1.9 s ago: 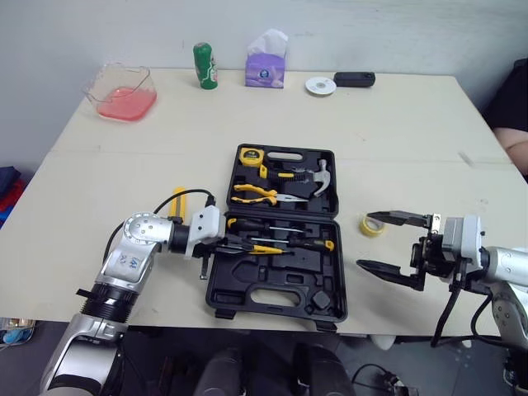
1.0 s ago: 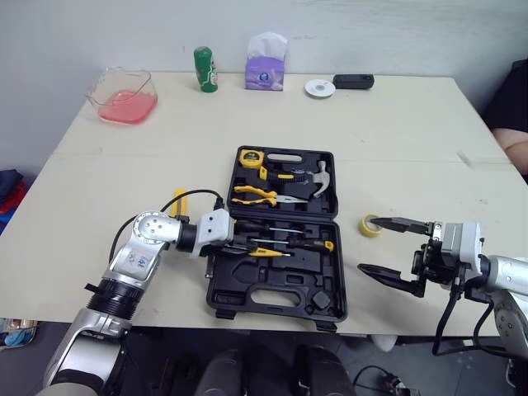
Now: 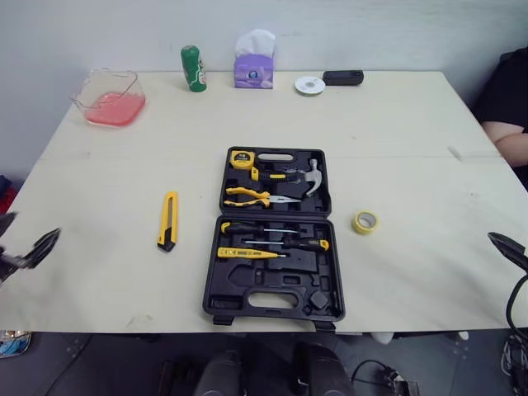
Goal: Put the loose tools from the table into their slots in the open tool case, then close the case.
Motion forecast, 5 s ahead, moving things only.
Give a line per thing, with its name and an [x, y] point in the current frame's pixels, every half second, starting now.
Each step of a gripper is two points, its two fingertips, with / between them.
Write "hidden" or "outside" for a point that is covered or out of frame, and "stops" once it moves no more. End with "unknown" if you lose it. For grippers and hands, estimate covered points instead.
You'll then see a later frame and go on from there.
yellow utility knife: [169, 221] [169, 221] [169, 221] [170, 221] [173, 219] [173, 219] [173, 219] [171, 217] [175, 204] [221, 214] [274, 255]
left gripper: [18, 213]/[61, 229] [37, 208]/[79, 222] [76, 208]/[116, 218] [132, 215]/[167, 219] [157, 219]/[186, 222] [167, 217]/[193, 220] [165, 217]/[192, 221] [164, 220]/[180, 222] [168, 207]/[182, 213] [212, 210]/[219, 229] [263, 244]/[264, 269]
right gripper: [523, 202]/[488, 234] [498, 193]/[463, 224] [454, 183]/[424, 218] [393, 179]/[375, 225] [361, 189]/[352, 240] [354, 189]/[345, 240] [355, 186]/[344, 236] [354, 183]/[343, 233] [353, 198]/[345, 247] [372, 216]/[363, 264] [387, 232]/[377, 279]

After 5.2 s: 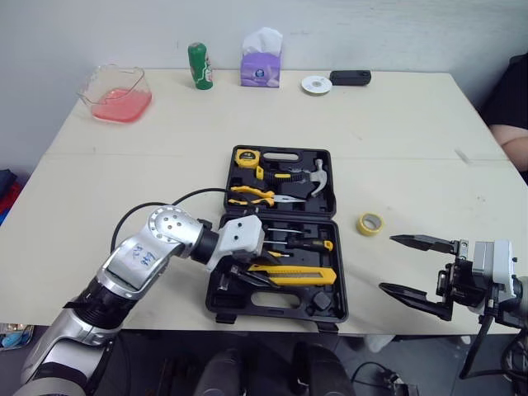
yellow utility knife: [290, 276] [277, 277] [274, 275] [271, 281] [275, 283] [275, 283] [275, 283] [274, 283] [273, 284] stops
left gripper: [279, 263]/[279, 287] [268, 264]/[268, 288] [266, 263]/[265, 287] [264, 268]/[262, 293] [282, 245]/[276, 280] [280, 255]/[278, 261] [288, 279]/[284, 284] [271, 275]/[269, 281] [213, 251]/[220, 265] [155, 228]/[172, 249] [115, 208]/[139, 236]
right gripper: [389, 238]/[379, 285] [390, 239]/[379, 287] [394, 245]/[384, 293] [394, 244]/[384, 292] [386, 231]/[376, 279] [384, 233]/[375, 280] [382, 233]/[373, 281] [390, 231]/[379, 277] [436, 222]/[415, 262] [482, 213]/[452, 248] [511, 205]/[474, 235]

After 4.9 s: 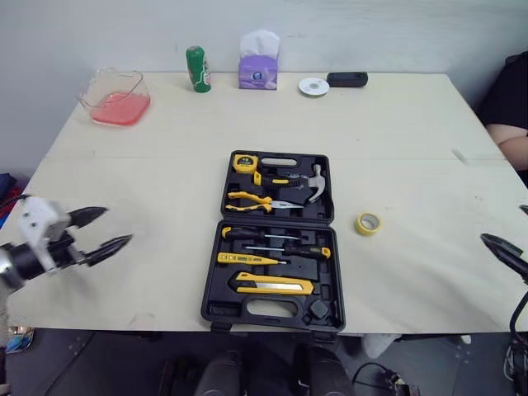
yellow tape roll: [368, 224] [367, 223] [366, 223] [365, 223] [365, 223] [365, 223] [369, 229] [349, 254] [330, 296] [326, 306] [324, 306]
left gripper: [108, 209]/[133, 236] [144, 205]/[163, 238] [180, 200]/[193, 241] [232, 212]/[238, 262] [253, 220]/[257, 273] [256, 222]/[260, 277] [259, 223]/[263, 277] [256, 236]/[254, 292] [257, 252]/[254, 307] stops
right gripper: [519, 206]/[481, 236] [477, 200]/[447, 230] [435, 195]/[414, 225] [384, 208]/[377, 242] [366, 218]/[365, 252] [363, 220]/[362, 246] [367, 227]/[367, 242] [351, 255]/[350, 269] [332, 296]/[332, 312] [327, 304]/[328, 321] [325, 303]/[327, 321]

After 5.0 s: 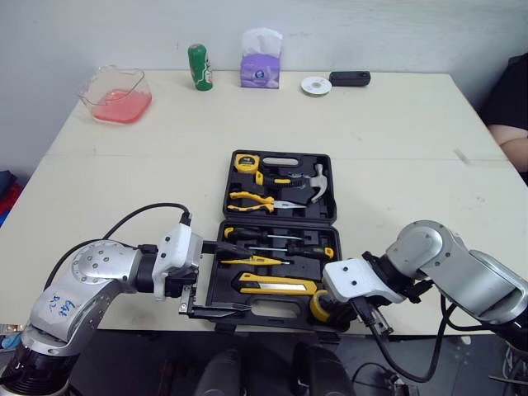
yellow utility knife: [275, 285] [275, 285] [275, 285] [275, 285] [275, 285] [275, 285] [275, 285] [273, 285] [272, 281] [272, 276] [271, 274]
yellow tape roll: [324, 306] [325, 308] [325, 309] [325, 309] [325, 309] [325, 309] [325, 309] [324, 308] [322, 303] [321, 296] [320, 295]
left gripper: [255, 254]/[252, 308] [255, 252]/[252, 305] [254, 250]/[251, 301] [250, 245]/[248, 296] [247, 245]/[246, 295] [240, 248]/[241, 298] [191, 225]/[200, 254] [206, 223]/[210, 230] [216, 220]/[217, 224] [220, 216]/[221, 220] [218, 201]/[219, 205]
right gripper: [325, 303]/[327, 321] [326, 296]/[343, 332] [326, 293]/[351, 338] [321, 300]/[331, 321] [316, 304]/[317, 310] [313, 303]/[314, 310] [348, 250]/[347, 255] [343, 233]/[342, 237] [335, 227]/[334, 231] [328, 219]/[328, 224] [331, 210]/[331, 214]

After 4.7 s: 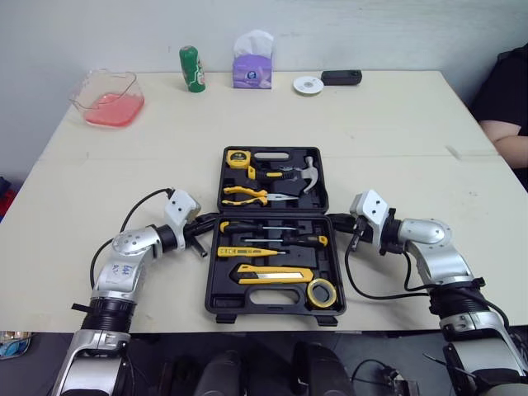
black tool case: [275, 234] [273, 234] [273, 233] [274, 232] [272, 232] [272, 230] [271, 221] [268, 197] [264, 212] [268, 233] [274, 233]
yellow utility knife: [271, 274] [270, 275] [269, 275] [270, 275] [268, 275] [268, 273] [265, 266] [263, 248] [258, 243] hidden hidden
yellow tape roll: [321, 294] [320, 295] [320, 296] [320, 296] [318, 295] [318, 294] [314, 287] [310, 266] [302, 264] hidden hidden
yellow voltage tester pen: [251, 252] [249, 252] [249, 252] [249, 252] [248, 251] [247, 249] [246, 243] [244, 226] [241, 221] hidden hidden
left gripper: [222, 215]/[223, 219] [216, 192]/[217, 195] [215, 176]/[216, 180] [230, 188]/[230, 192] [232, 188]/[231, 192] [233, 188]/[232, 192] [232, 181]/[229, 189] [225, 165]/[224, 174] [209, 172]/[214, 179] [170, 184]/[193, 201] [165, 197]/[181, 210]
right gripper: [325, 216]/[325, 221] [335, 205]/[335, 209] [339, 196]/[338, 199] [320, 193]/[320, 198] [319, 193]/[320, 198] [317, 189]/[318, 196] [318, 176]/[320, 186] [320, 169]/[320, 176] [330, 183]/[324, 190] [350, 205]/[339, 227] [366, 220]/[355, 241]

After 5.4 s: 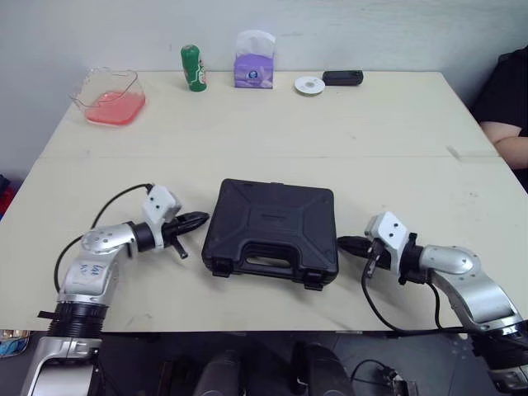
black tool case: [272, 233] [276, 233] [280, 233] [283, 232] [282, 230] [281, 229] [283, 229] [285, 229] [284, 230] [279, 232] [275, 233]
left gripper: [208, 215]/[210, 217] [212, 236]/[213, 239] [207, 202]/[208, 206] [203, 180]/[204, 183] [204, 199]/[205, 202] [204, 218]/[205, 221] [255, 217]/[255, 220] [318, 210]/[317, 213] [340, 209]/[339, 212] [335, 212]/[334, 215] [329, 215]/[328, 218]
right gripper: [337, 239]/[337, 243] [332, 216]/[332, 220] [347, 245]/[347, 250] [358, 267]/[357, 271] [347, 257]/[346, 261] [336, 247]/[335, 250] [340, 248]/[339, 252] [348, 252]/[347, 256] [348, 249]/[347, 253] [343, 239]/[341, 243] [337, 230]/[336, 233]

